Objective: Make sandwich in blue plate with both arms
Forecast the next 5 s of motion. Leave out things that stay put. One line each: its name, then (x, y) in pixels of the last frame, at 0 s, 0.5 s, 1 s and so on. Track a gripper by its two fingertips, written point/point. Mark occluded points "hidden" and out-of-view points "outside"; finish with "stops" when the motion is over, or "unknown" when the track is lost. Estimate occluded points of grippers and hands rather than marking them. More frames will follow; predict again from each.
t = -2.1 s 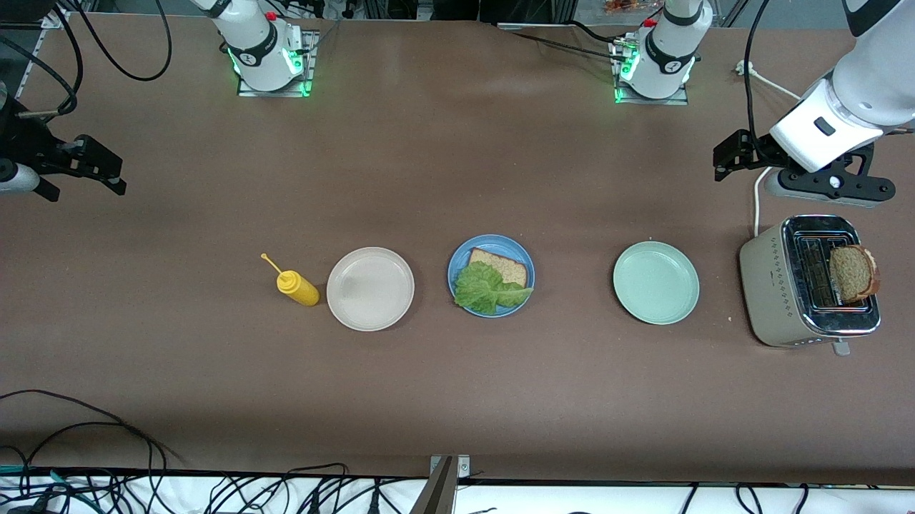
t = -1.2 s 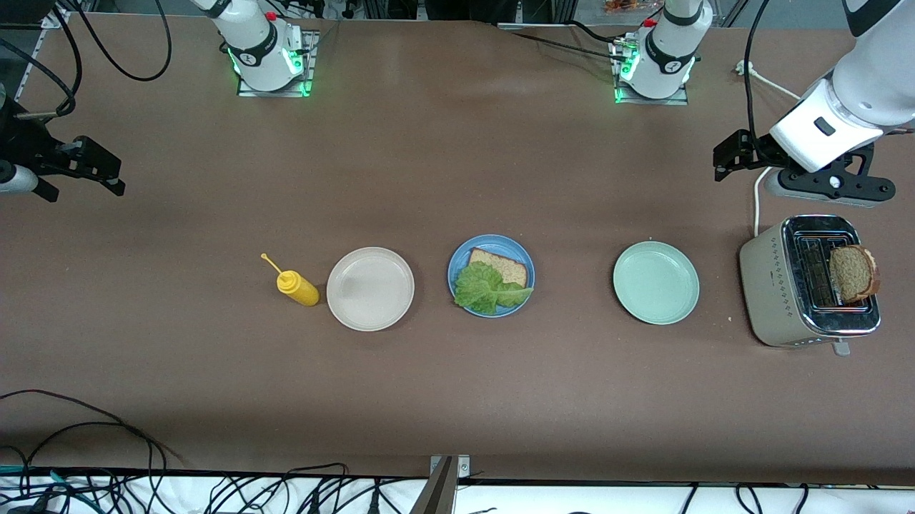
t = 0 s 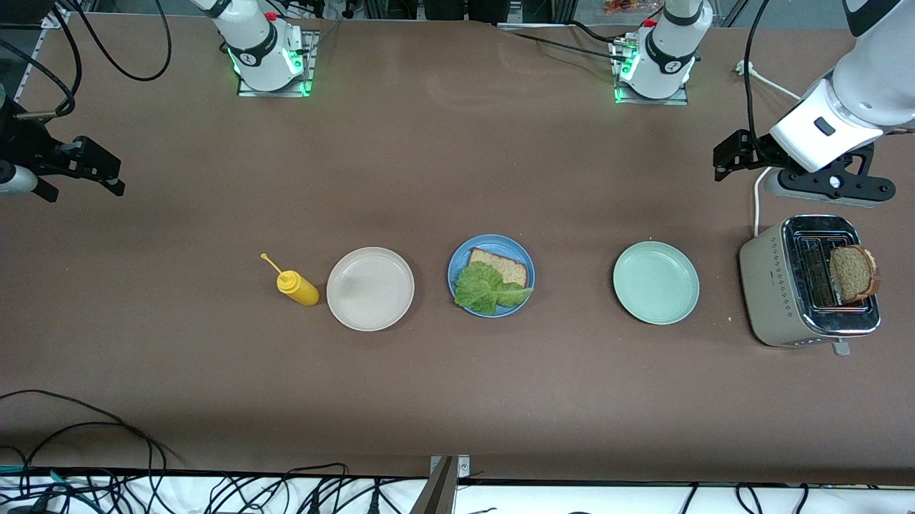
toasted brown bread slice: (851, 273) (851, 273) (851, 273) (851, 273) (851, 273) (851, 273) (851, 273) (851, 273) (850, 272) (848, 271) (829, 248)
robot's left gripper: (719, 175)/(777, 183) (719, 175)/(777, 183) (719, 175)/(777, 183) (719, 175)/(777, 183) (745, 184)/(802, 188) (813, 233)/(864, 230) (846, 263)/(898, 265) (862, 269)/(910, 274) (850, 270)/(870, 272) (854, 269)/(860, 269) (871, 240)/(876, 241)

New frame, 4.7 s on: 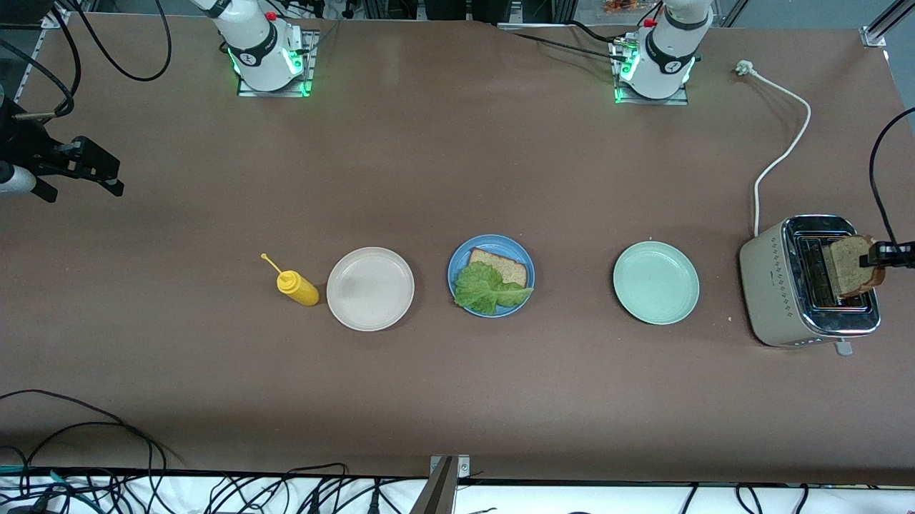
toasted brown bread slice: (851, 267) (816, 237) (676, 216) (553, 211) (493, 229) (488, 250) (497, 262) (501, 268) stops
robot's left gripper: (862, 261)/(869, 262) (847, 226)/(853, 228) (706, 209)/(711, 212) (558, 187)/(563, 189) (505, 231)/(509, 232) (497, 248)/(500, 249) (515, 263)/(517, 264) (518, 268)/(523, 273) (524, 268)/(540, 285) (549, 273)/(571, 293) (590, 266)/(625, 288)

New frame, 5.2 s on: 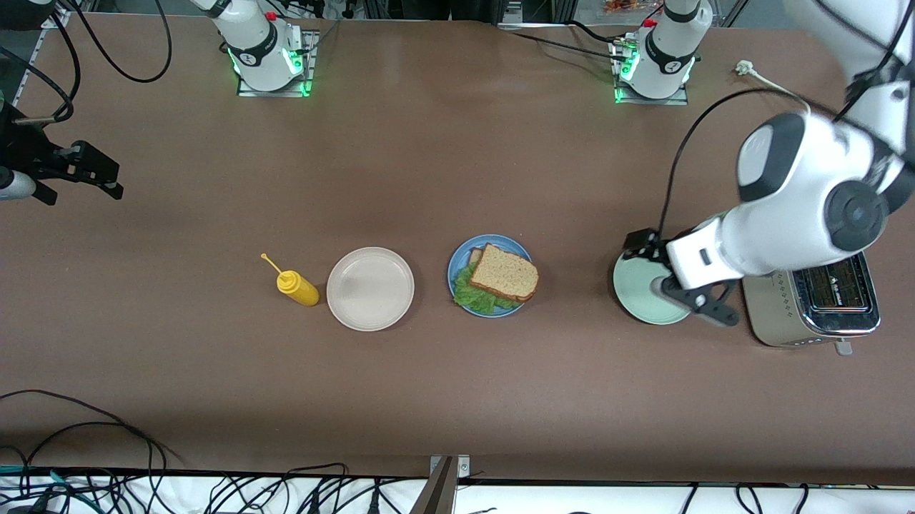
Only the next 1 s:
robot's left gripper: (625, 254)/(667, 275) (708, 188)/(766, 206) (735, 163)/(795, 176)

